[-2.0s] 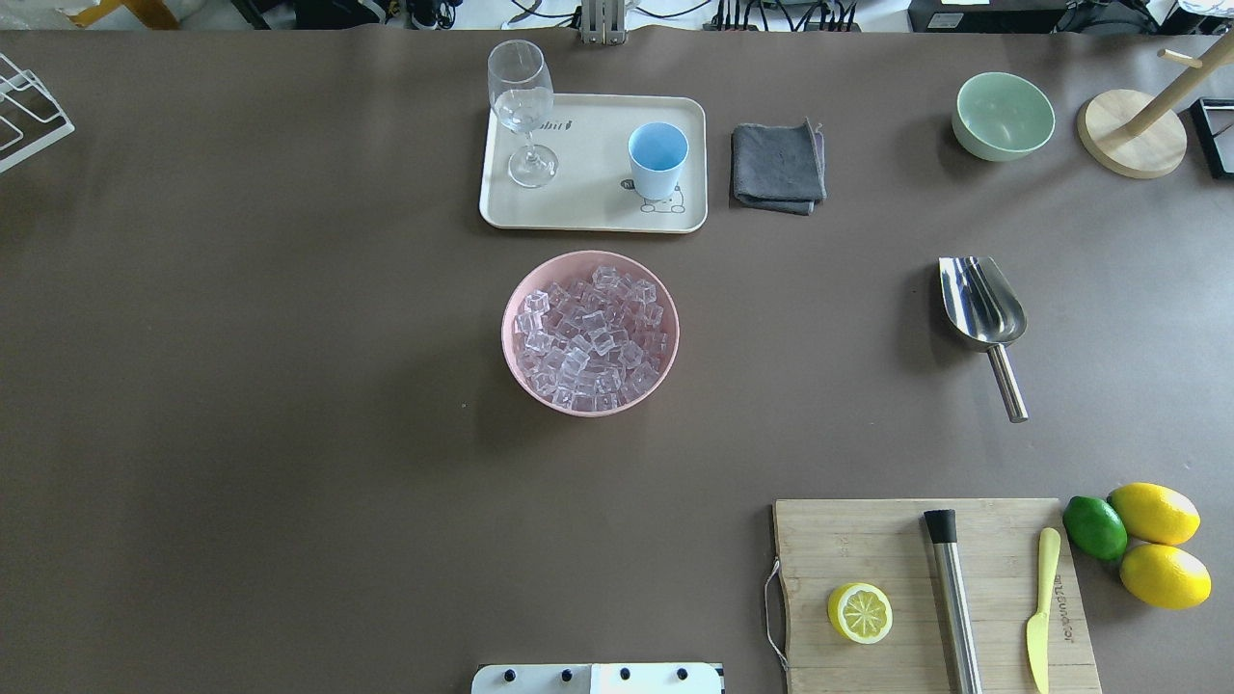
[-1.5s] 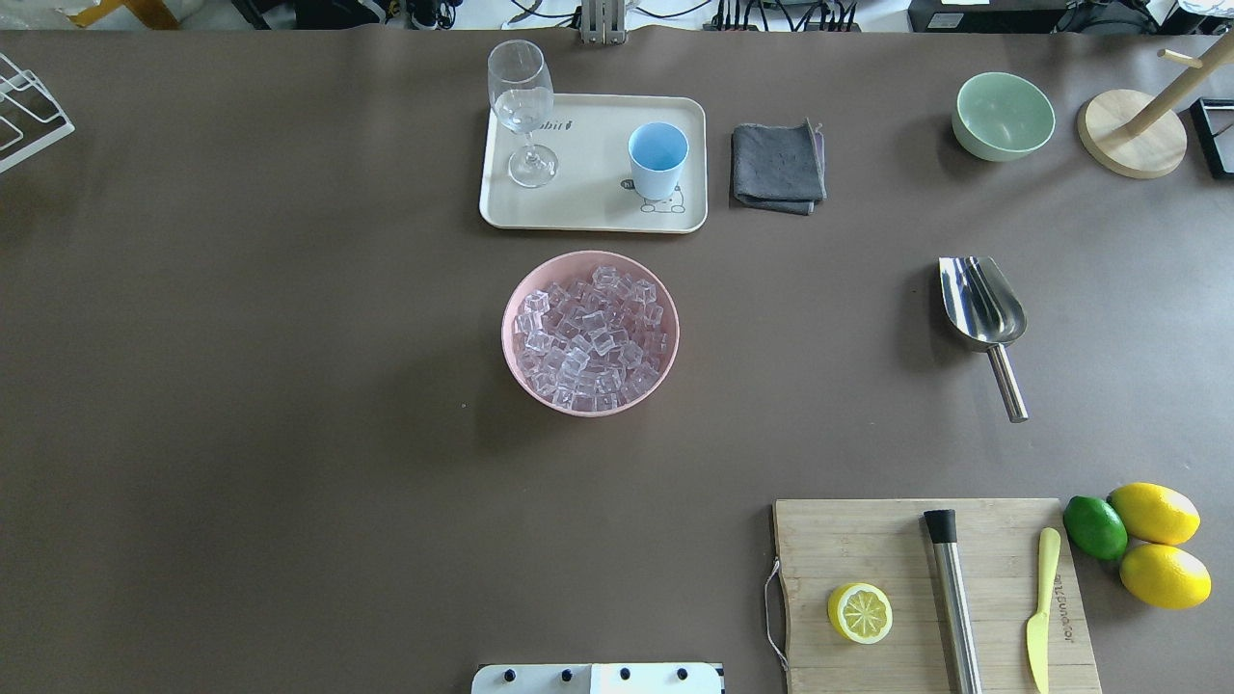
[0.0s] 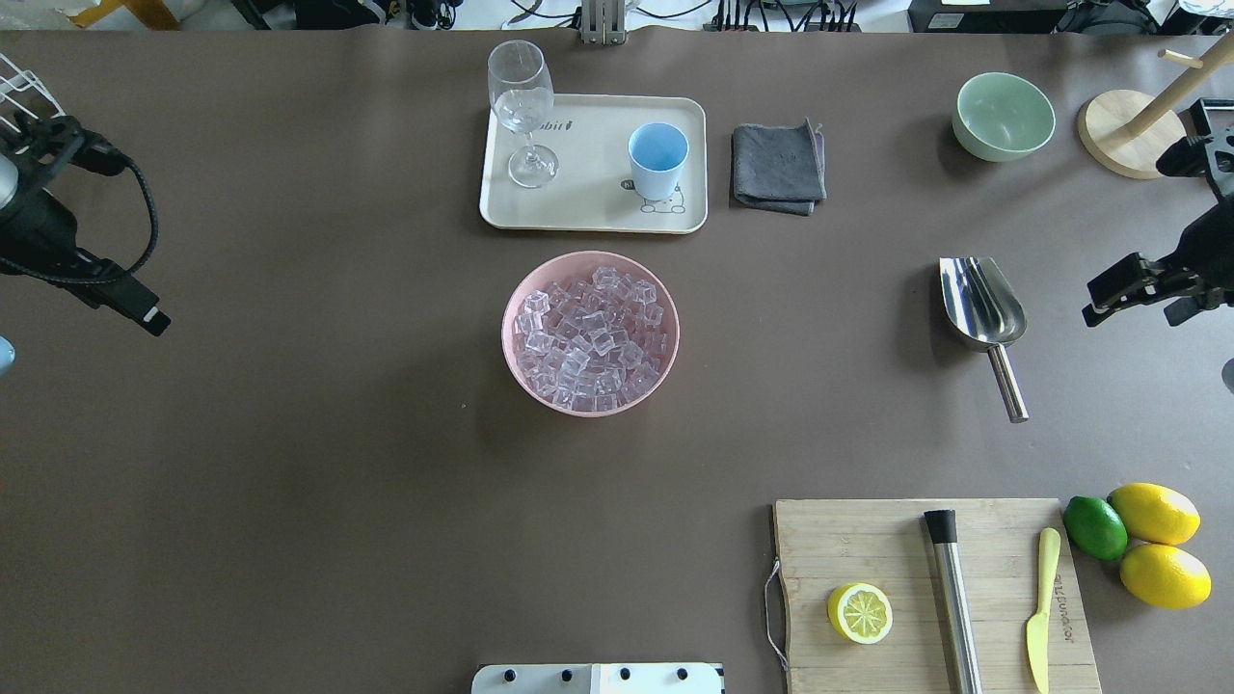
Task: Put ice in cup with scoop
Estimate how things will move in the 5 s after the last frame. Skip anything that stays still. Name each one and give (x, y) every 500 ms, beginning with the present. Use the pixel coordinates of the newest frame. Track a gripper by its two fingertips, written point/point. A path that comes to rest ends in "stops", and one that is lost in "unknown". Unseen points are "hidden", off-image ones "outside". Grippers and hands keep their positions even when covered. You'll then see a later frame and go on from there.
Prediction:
metal ice scoop: (985, 324) (985, 324) (985, 324) (985, 324) (985, 324) (985, 324) (986, 324) (988, 320) (990, 314) (1014, 271) (1030, 239)
robot's left gripper: (101, 301)/(156, 325) (239, 353)/(274, 396) (308, 369)/(324, 422) (383, 380)/(391, 442) (455, 394)/(468, 461) (478, 379)/(495, 447) (492, 369)/(511, 436) (496, 366)/(514, 432) (488, 354)/(508, 419) (485, 340)/(507, 405) (485, 339)/(507, 403)
robot's right gripper: (1090, 319)/(1166, 318) (1012, 351)/(1087, 349) (979, 373)/(1051, 374) (977, 392)/(1033, 394) (983, 397)/(1024, 398) (984, 400)/(1019, 401) (986, 402)/(1016, 403) (993, 404)/(1010, 404) (1000, 399)/(1017, 398) (1055, 354)/(1073, 349) (1087, 317)/(1101, 306)

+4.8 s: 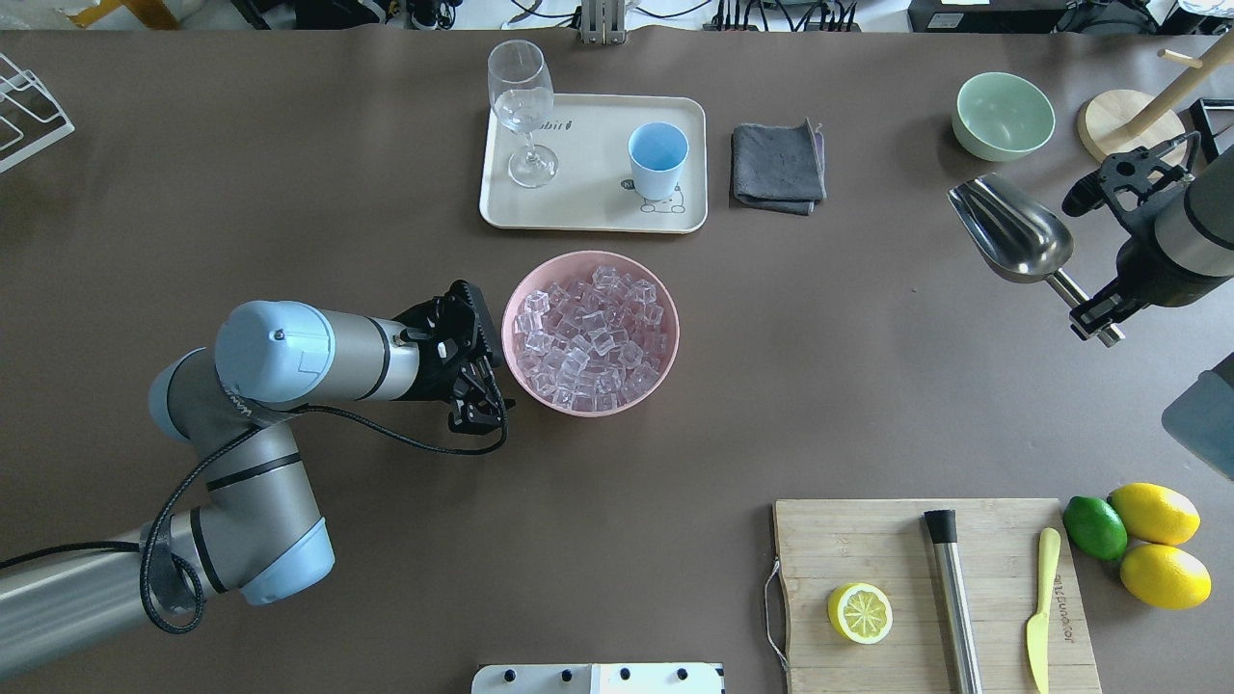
metal ice scoop: (1028, 247) (1033, 229) (1057, 216) (954, 246) (832, 283) (735, 323) (731, 332) (724, 339) (714, 357) (709, 372) (708, 373)
robot's left gripper: (485, 339)/(507, 403) (484, 339)/(507, 403) (483, 340)/(505, 404) (482, 341)/(504, 406) (480, 342)/(502, 407) (470, 360)/(491, 426) (466, 375)/(486, 441) (452, 381)/(470, 446) (440, 382)/(458, 448) (439, 379)/(457, 444) (445, 354)/(466, 419)
robot's right gripper: (1077, 333)/(1093, 324) (1109, 298)/(1122, 284) (1163, 280)/(1174, 264) (1120, 272)/(1126, 254) (977, 306)/(980, 287) (852, 346)/(856, 325) (836, 347)/(841, 326) (834, 336)/(839, 315) (809, 355)/(812, 333) (811, 369)/(812, 347) (812, 367)/(812, 345)

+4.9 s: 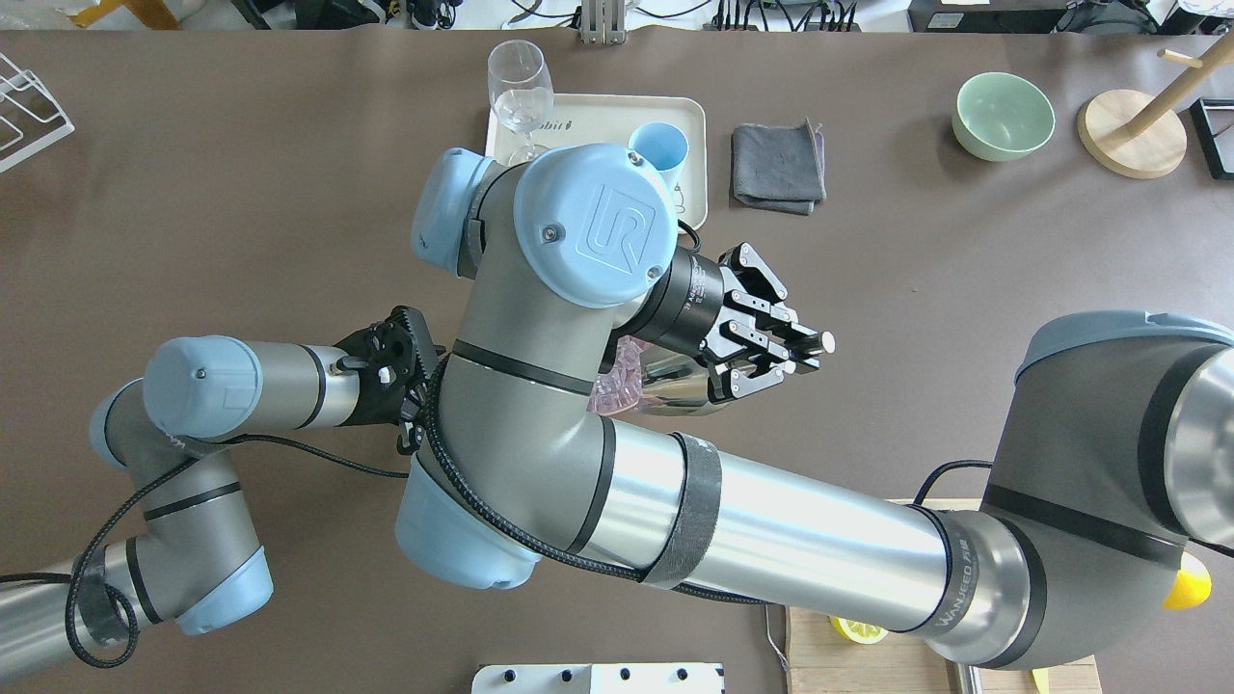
metal ice scoop: (708, 374) (709, 369) (703, 356) (692, 347) (684, 344) (669, 343) (664, 346) (666, 353) (655, 353) stops
robot's left gripper: (442, 356)/(464, 421) (459, 346)/(482, 412) (468, 340)/(491, 406) (468, 334)/(490, 400) (462, 329)/(483, 395) stops
robot's right gripper: (811, 367)/(812, 345) (813, 358)/(813, 336) (803, 343)/(803, 322) (790, 330)/(790, 308) (787, 327)/(787, 306) (767, 330)/(769, 309) (763, 338)/(764, 318) (767, 346)/(769, 327) (751, 350)/(753, 331) stops

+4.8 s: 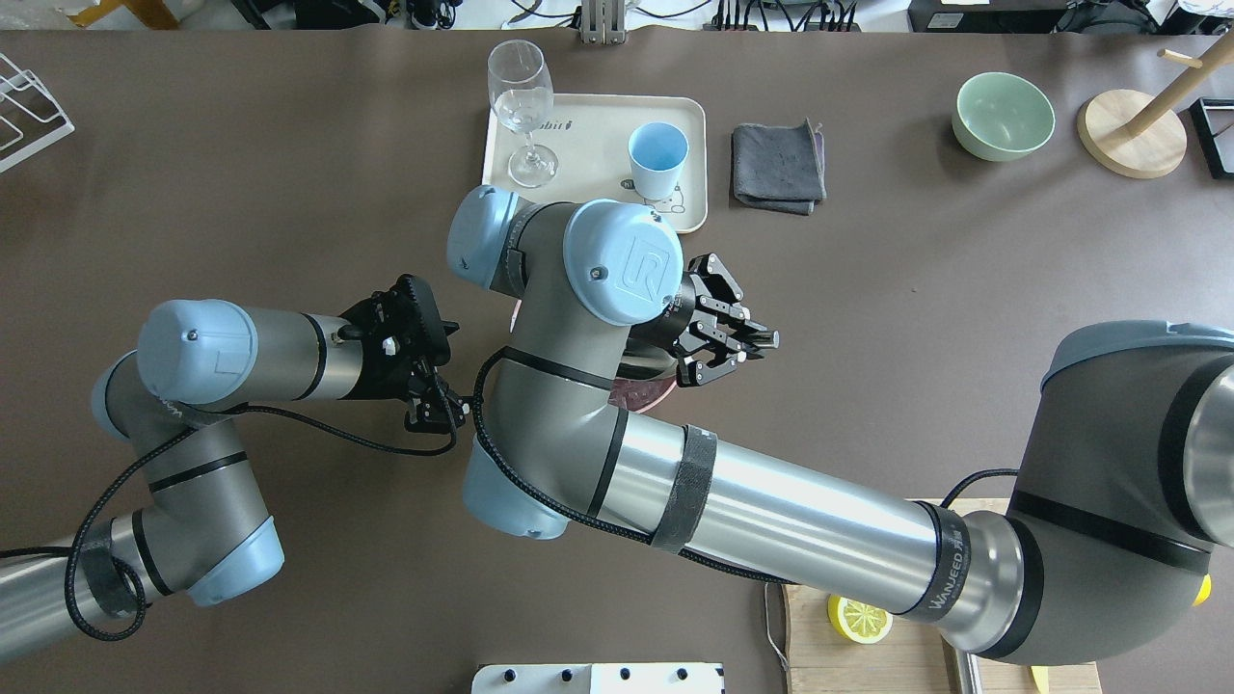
metal ice scoop: (654, 355) (645, 355) (638, 355) (632, 356) (632, 358) (637, 361) (629, 362) (620, 362) (613, 359) (613, 352) (613, 346)
robot's right gripper: (758, 355)/(759, 337) (752, 357)/(753, 339) (749, 364)/(751, 346) (746, 366)/(748, 348) (740, 370)/(742, 352) (752, 379)/(754, 361) (746, 384)/(748, 366) (738, 384)/(739, 367) (734, 381)/(735, 363) (732, 373)/(734, 356) (736, 360)/(738, 343)

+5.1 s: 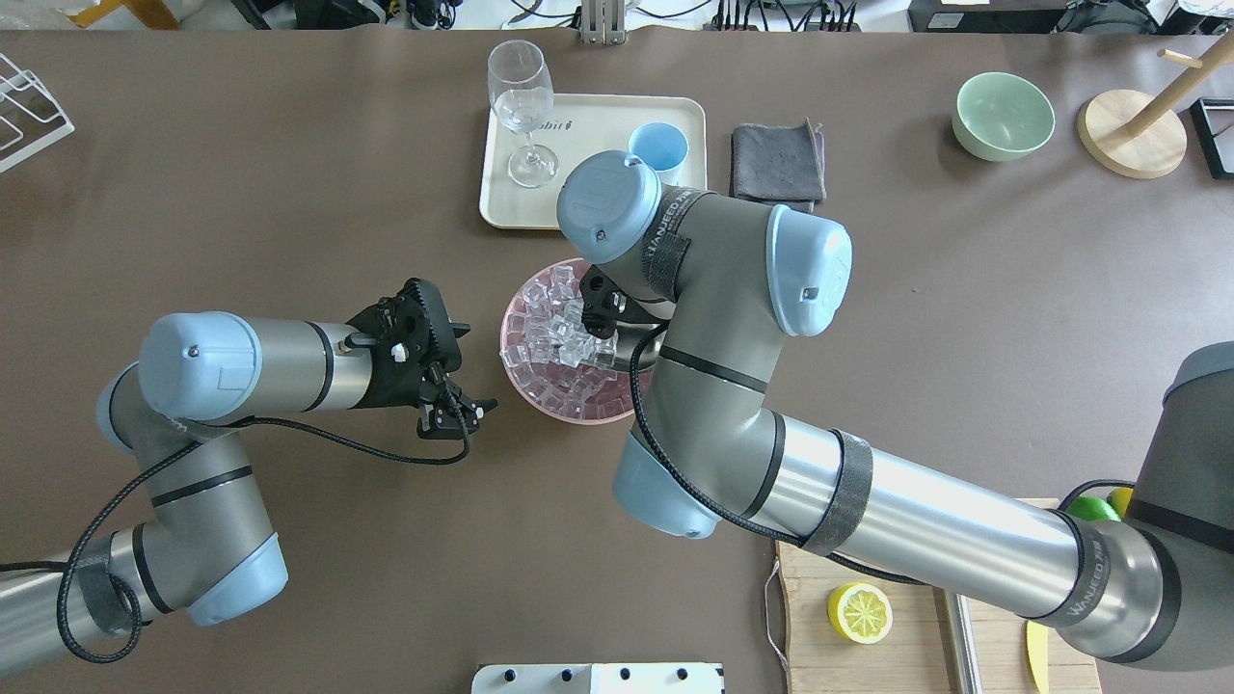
metal ice scoop: (613, 345) (622, 319) (628, 292) (633, 266) (643, 240) (665, 196) (697, 177) (703, 170) (695, 163) (697, 158) (708, 148)
robot's left gripper: (466, 335)/(489, 403) (467, 334)/(490, 402) (467, 335)/(490, 403) (466, 335)/(489, 404) (447, 341)/(469, 411) (443, 348)/(465, 419) (447, 362)/(468, 433) (431, 363)/(454, 433) (375, 349)/(400, 416) (299, 345)/(329, 406) (161, 331)/(208, 378)
robot's right gripper: (736, 359)/(738, 341) (737, 344)/(739, 327) (738, 327)/(741, 310) (735, 315)/(740, 298) (751, 310)/(758, 293) (746, 288)/(758, 273) (757, 278)/(771, 267) (760, 275)/(775, 265) (732, 243)/(748, 235) (741, 244)/(759, 236) (771, 242)/(788, 233)

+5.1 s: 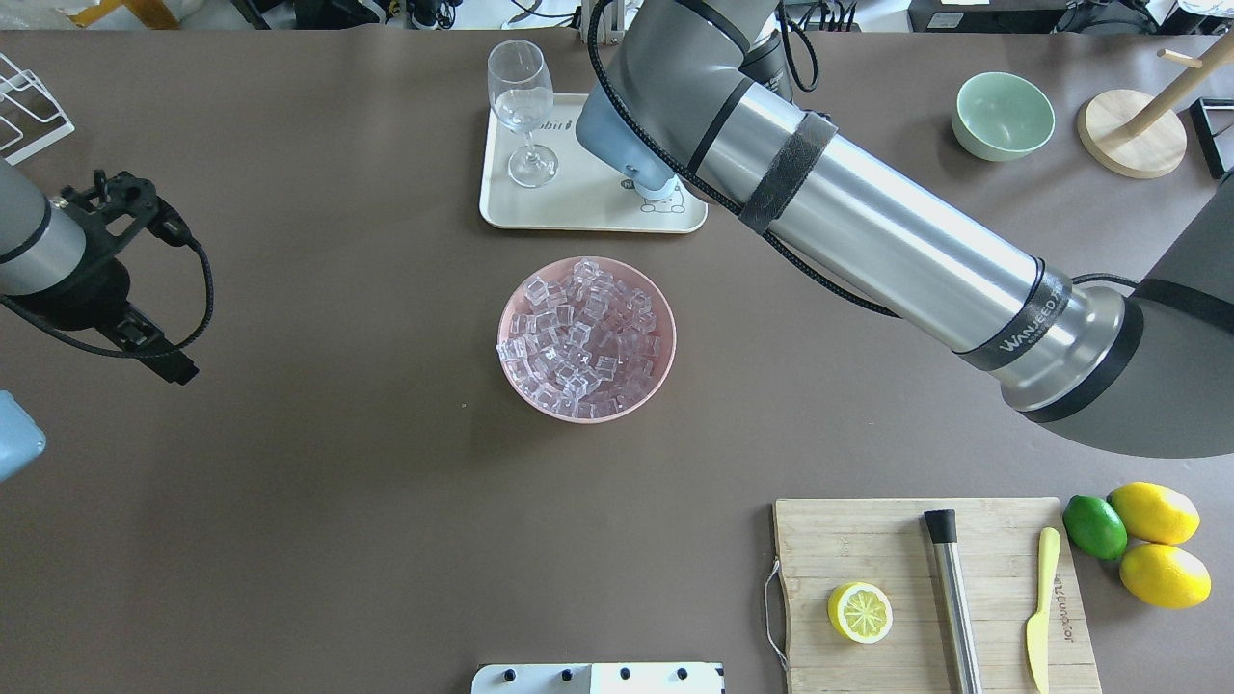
metal ice scoop: (710, 147) (717, 134) stops
robot's left gripper: (142, 331)/(192, 376) outside/(15, 375) outside outside outside outside outside outside stops
robot's right gripper: (776, 240)/(793, 230) (798, 222)/(814, 209) (808, 221)/(823, 208) (806, 219)/(821, 207) (792, 210)/(807, 198) (797, 213)/(812, 200) (800, 211)/(815, 197) (793, 224)/(807, 211) (793, 217)/(808, 203) (798, 217)/(812, 204) (803, 216)/(817, 203)

